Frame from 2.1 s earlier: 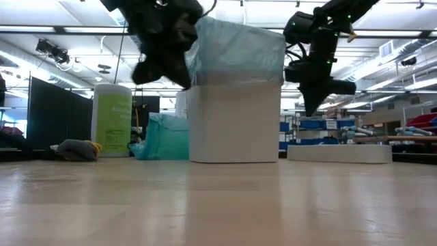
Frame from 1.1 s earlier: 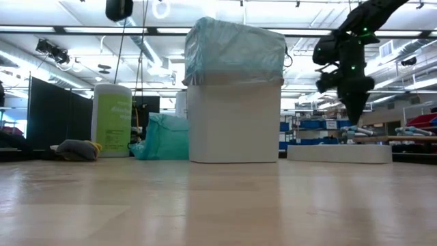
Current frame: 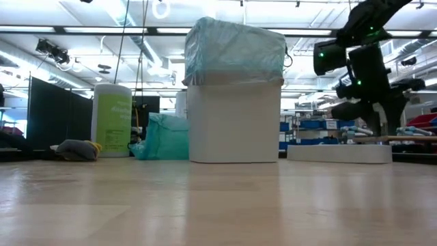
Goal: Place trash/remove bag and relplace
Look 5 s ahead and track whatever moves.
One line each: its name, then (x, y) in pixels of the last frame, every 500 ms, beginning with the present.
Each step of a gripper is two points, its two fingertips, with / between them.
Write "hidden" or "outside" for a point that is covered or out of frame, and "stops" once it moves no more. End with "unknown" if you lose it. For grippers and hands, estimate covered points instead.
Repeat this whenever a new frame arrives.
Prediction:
white bin lid: (339, 153) (338, 153) (330, 153) (326, 154) (330, 138) (328, 114) (319, 78) (300, 34) (279, 4) (257, 1) (253, 3)
robot's right gripper: (374, 125)/(388, 126) (375, 143)/(388, 146) (373, 155)/(377, 156) (369, 150)/(371, 151) (373, 132)/(374, 132) (363, 100)/(364, 100) (352, 62)/(353, 62) (332, 30)/(333, 31) outside (266, 1)/(266, 3) (268, 9)/(269, 10)

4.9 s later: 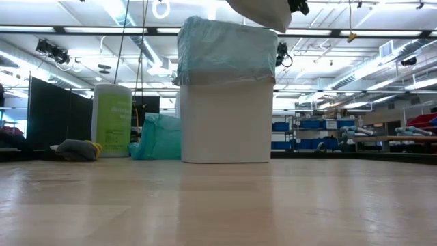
white bin lid: (254, 3) (250, 2) (250, 5) (251, 6) (261, 18) (297, 24) (357, 26) (362, 48) (321, 89) (303, 106) (305, 146)
robot's right gripper: (267, 8)/(268, 9) (267, 6)/(268, 7) (269, 9)/(269, 10) (271, 11)/(271, 12) (270, 10)/(271, 11) (296, 28)/(296, 28) (343, 28)/(344, 29) (330, 61)/(331, 61) (299, 92)/(301, 93) (310, 102)/(312, 103) (316, 119)/(318, 120)

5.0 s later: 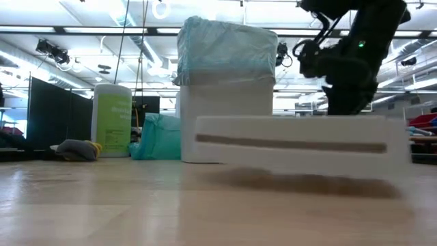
white bin lid: (305, 146) (266, 154) (290, 143) (290, 141) (260, 145) (233, 150) (213, 150) (205, 163) (186, 175) (178, 181) (178, 181)
robot's left gripper: outside outside outside outside outside (242, 21)/(247, 12) (232, 118)/(238, 114) (218, 150)/(225, 146) (210, 89)/(212, 77) outside outside
robot's right gripper: (316, 119)/(318, 120) (276, 95)/(290, 105) (279, 79)/(290, 90) (273, 79)/(289, 94) (274, 92)/(290, 104) (261, 108)/(277, 121) (251, 94)/(267, 109) (233, 55)/(244, 72) (303, 34)/(306, 66) (333, 76)/(320, 95) (306, 81)/(297, 95)

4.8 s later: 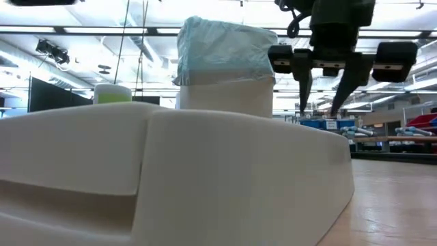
white bin lid: (178, 181) (178, 181) (222, 178) (269, 174) (298, 171) (318, 169) (318, 169) (317, 169) (319, 140) (325, 87) (331, 34)
robot's left gripper: outside outside (27, 165)/(27, 165) (115, 177)/(115, 177) (149, 171)/(150, 171) (194, 160)/(194, 160) (183, 142)/(183, 142) (153, 118)/(153, 118) (151, 117)/(152, 117) (144, 83)/(144, 83) (137, 63)/(137, 62)
robot's right gripper: (314, 80)/(303, 95) (299, 78)/(291, 92) (298, 79)/(290, 93) (312, 84)/(296, 95) (339, 98)/(318, 108) (353, 103)/(328, 111) (379, 109)/(351, 115) (425, 141)/(388, 142) (388, 144)/(383, 144) (393, 119)/(389, 120) (414, 10)/(409, 13)

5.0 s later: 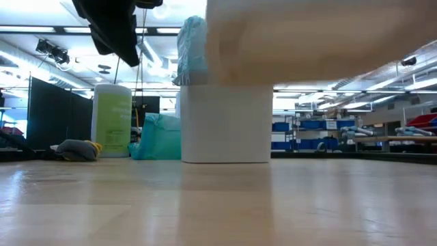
white bin with blue liner: (226, 92) (225, 92) (226, 92) (226, 92) (226, 92) (226, 92) (228, 93) (239, 94) (248, 95) stops
white bin lid: (331, 31) (293, 5) (262, 0) (244, 1) (237, 8) (240, 11) (243, 9) (248, 9) (256, 13) (258, 11) (259, 9)
robot's left gripper: (136, 62)/(136, 62) (131, 42)/(131, 42) (129, 41)/(129, 40) (153, 20)/(153, 20) (169, 7)/(169, 6) (153, 38)/(153, 38) (176, 51)/(176, 51) (197, 68)/(197, 67) (197, 79)/(197, 78) (203, 50)/(204, 50) (180, 53)/(180, 53)
robot's right gripper: outside/(409, 1) outside outside outside (269, 13)/(268, 13) (274, 17)/(273, 17) (276, 8)/(275, 8) (278, 6)/(277, 6) (292, 15)/(291, 14) (297, 5)/(296, 4) (296, 9)/(295, 9)

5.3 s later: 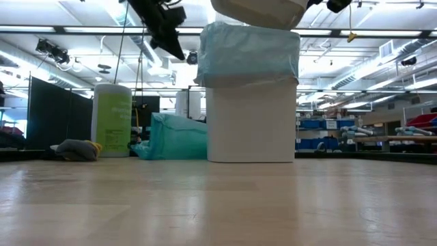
white bin with blue liner: (250, 94) (250, 94) (250, 94) (250, 94) (256, 90) (257, 88) (274, 84) (279, 83) (279, 83) (279, 83) (272, 82)
white bin lid: (259, 8) (266, 20) (262, 5) (257, 6) (258, 6) (264, 8) (274, 10) (286, 15) (302, 28) (319, 42) (328, 62)
robot's left gripper: (182, 59)/(182, 59) (193, 74)/(193, 74) (214, 81)/(214, 81) (230, 80)/(230, 80) (238, 74)/(238, 74) (250, 81)/(250, 80) (258, 65)/(258, 64) (256, 69)/(256, 69) (247, 57)/(247, 56) (235, 37)/(234, 36) (221, 6)/(221, 5)
robot's right gripper: (293, 8)/(292, 8) (297, 23)/(296, 23) (295, 1)/(294, 1) (291, 1)/(290, 0) (292, 0)/outside outside outside outside (326, 32)/(326, 31) (342, 36)/(341, 36) (351, 50)/(350, 50)

